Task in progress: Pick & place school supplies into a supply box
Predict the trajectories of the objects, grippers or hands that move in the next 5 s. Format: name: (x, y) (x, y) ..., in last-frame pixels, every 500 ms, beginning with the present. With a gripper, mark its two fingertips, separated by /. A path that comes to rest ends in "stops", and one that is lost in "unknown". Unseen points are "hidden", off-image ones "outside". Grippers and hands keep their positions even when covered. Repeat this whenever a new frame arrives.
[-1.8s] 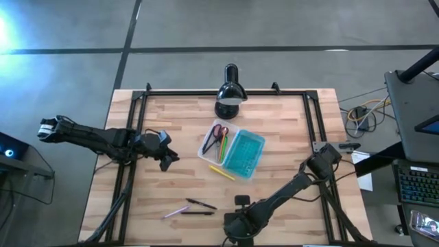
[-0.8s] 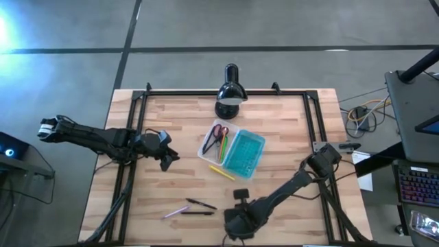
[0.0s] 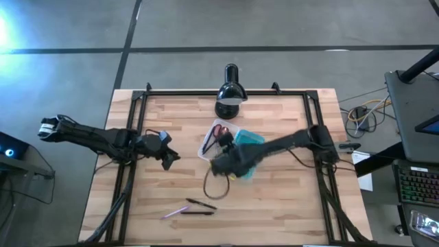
robot's left gripper: (178, 154)/(180, 157) (178, 156)/(180, 159) (178, 156)/(180, 159) (176, 175)/(177, 178) (173, 205)/(174, 210) (174, 215)/(175, 219) (174, 211)/(175, 215) (175, 208)/(176, 213) (177, 214)/(178, 219) (176, 215)/(177, 218) (177, 213)/(178, 214)
robot's right gripper: (228, 150)/(228, 150) (223, 139)/(222, 138) (224, 145)/(221, 140) (235, 151)/(235, 145) (250, 160)/(250, 153) (250, 163)/(250, 157) (250, 163)/(250, 157) (250, 163)/(250, 156) (251, 162)/(250, 156) (253, 162)/(253, 156) (254, 157)/(254, 151)

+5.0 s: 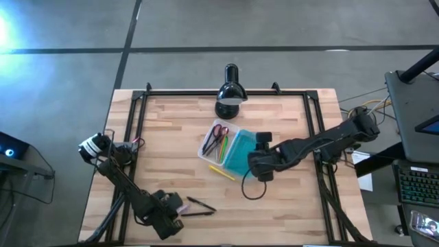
purple pen: (176, 212) (190, 197) (222, 189) (230, 192) (233, 193) (233, 193) hidden (233, 193) (233, 193) hidden hidden
robot's left gripper: (177, 213)/(178, 214) (186, 198)/(187, 199) (204, 162)/(204, 162) (204, 166)/(204, 166) (202, 181)/(202, 181) (186, 183)/(186, 183) (173, 176)/(173, 176) (171, 173)/(171, 173) (171, 173)/(171, 173) (171, 171)/(171, 171) (172, 168)/(172, 168)
robot's right gripper: (254, 157)/(254, 151) (259, 146)/(260, 139) (266, 145)/(268, 138) (270, 159)/(273, 153) (254, 177)/(257, 173) (238, 191)/(243, 188) (230, 193)/(240, 190) (228, 188)/(239, 186) (235, 186)/(239, 185) (233, 186)/(233, 186) (218, 144)/(219, 144)

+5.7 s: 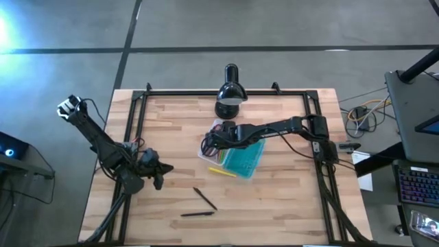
black pen: (198, 214) (198, 214) (198, 214) (198, 214) (198, 213) (197, 211) (198, 201) (207, 164) (211, 141) stops
robot's left gripper: (173, 168)/(173, 169) (175, 182)/(175, 185) (180, 200)/(180, 203) (191, 215)/(191, 218) (196, 213)/(196, 216) (195, 212)/(195, 212) (193, 214)/(194, 214) (209, 162)/(209, 162) (212, 138)/(213, 138) (212, 137)/(214, 138) (207, 173)/(207, 177)
robot's right gripper: (218, 141)/(221, 141) (215, 147)/(220, 142) (246, 161)/(250, 152) (264, 162)/(267, 154) (273, 157)/(277, 149) (275, 156)/(279, 148) (273, 151)/(277, 144) (263, 140)/(269, 135) stops

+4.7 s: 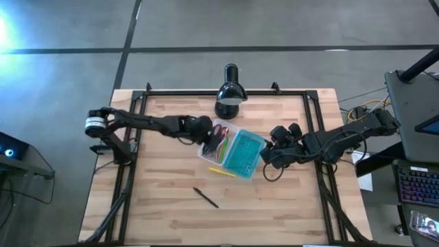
black pen: (206, 198) (206, 198) (206, 197) (206, 197) (206, 196) (201, 185) (207, 157) (210, 141) stops
robot's left gripper: (212, 140)/(215, 141) (201, 187)/(200, 192) (206, 192)/(204, 197) (207, 195)/(205, 199) (205, 193)/(205, 194) (201, 186)/(201, 186) (215, 142)/(215, 142) (217, 140)/(220, 142) (210, 175)/(210, 180) (214, 173)/(214, 178) (220, 173)/(219, 178)

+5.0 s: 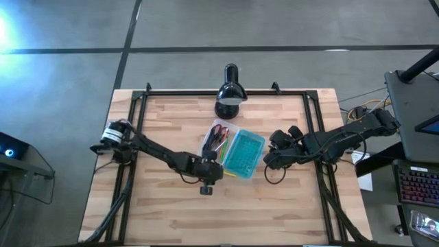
yellow pen: (222, 172) (222, 172) (222, 172) (221, 173) (221, 174) (217, 166) (220, 144) stops
robot's left gripper: (220, 173)/(219, 178) (222, 168)/(221, 173) (221, 170)/(220, 175) (219, 173)/(218, 176) (221, 176)/(221, 177) (214, 168)/(214, 168) (218, 136)/(218, 136) (205, 135)/(205, 135) (194, 132)/(194, 132) (196, 130)/(197, 130) (201, 131)/(201, 131)
robot's right gripper: (269, 146)/(273, 141) (270, 146)/(274, 142) (271, 146)/(275, 142) (271, 146)/(275, 142) (271, 145)/(275, 142) (271, 145)/(275, 141) (271, 143)/(275, 139) (278, 147)/(282, 145) (269, 162)/(270, 162) (265, 158)/(267, 159) (263, 155)/(264, 155)

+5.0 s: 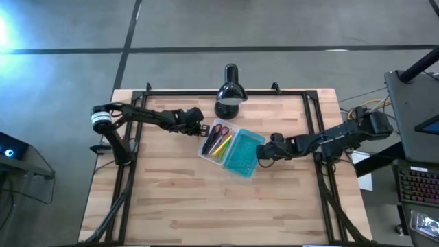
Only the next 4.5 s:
clear supply box with teal lid: (231, 149) (229, 147) (227, 146) (225, 145) (224, 143) (226, 143) (230, 143) (233, 144) (236, 145) (239, 147)
purple pen: (217, 147) (213, 145) (211, 143) (211, 143) (211, 143) (218, 146) (227, 148) hidden hidden hidden
black pen: (212, 143) (209, 141) (206, 141) (206, 141) (207, 141) (213, 143) (221, 146) hidden hidden hidden
black pen: (209, 141) (206, 139) (204, 139) (203, 139) (204, 139) (210, 142) (219, 145) hidden hidden hidden
yellow pen: (222, 145) (219, 144) (217, 143) (216, 144) (217, 144) (223, 147) (231, 149) hidden hidden hidden
wooden pencil: (217, 149) (214, 147) (213, 146) (212, 146) (213, 146) (219, 148) (228, 150) hidden hidden hidden
robot's left gripper: (201, 131)/(201, 131) (204, 131)/(204, 131) (204, 131)/(204, 131) (204, 131)/(204, 131) (205, 131)/(205, 131) (207, 132)/(207, 132) (213, 134)/(213, 134) (226, 137)/(226, 137) (220, 139)/(220, 139) (220, 136)/(220, 136)
robot's right gripper: (263, 155)/(264, 155) (257, 153)/(258, 153) (255, 149)/(257, 149) (252, 146)/(254, 146) (251, 142)/(253, 142) (250, 139)/(252, 139) (248, 138)/(249, 138) (249, 138)/(250, 138) (249, 142)/(250, 141) (245, 142)/(246, 142)

